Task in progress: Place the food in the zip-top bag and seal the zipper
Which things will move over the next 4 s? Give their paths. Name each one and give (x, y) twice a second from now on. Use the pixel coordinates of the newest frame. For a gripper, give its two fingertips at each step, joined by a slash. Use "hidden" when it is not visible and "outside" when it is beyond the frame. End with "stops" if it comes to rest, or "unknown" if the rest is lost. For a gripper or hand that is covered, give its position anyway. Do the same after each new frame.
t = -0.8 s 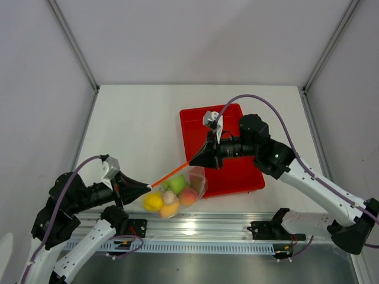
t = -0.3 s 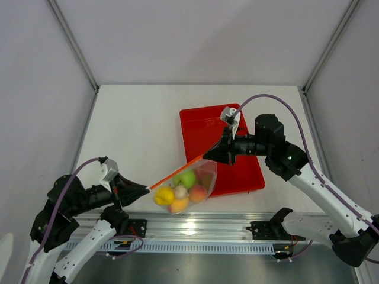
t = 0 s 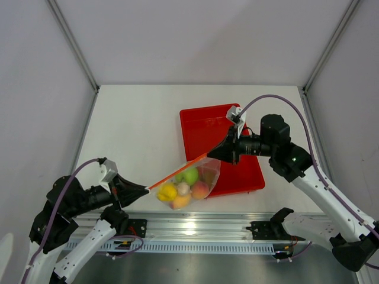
clear zip-top bag of fruit with orange zipper: (187, 182) (177, 173) (167, 163) (145, 165) (136, 166) (141, 162) (146, 162) stops
robot's left gripper: (148, 189)/(148, 189) (146, 189)/(146, 189) (119, 176)/(136, 191) (99, 175)/(117, 190) (105, 172)/(124, 187) (116, 171)/(134, 185) (117, 171)/(135, 186) (117, 176)/(132, 190) (135, 172)/(148, 180)
robot's right gripper: (208, 153)/(208, 153) (198, 156)/(198, 156) (172, 140)/(172, 140) (143, 145)/(143, 145) (140, 138)/(140, 138) (153, 132)/(153, 132) (165, 138)/(168, 136) (156, 140)/(170, 131) (180, 140)/(199, 130)

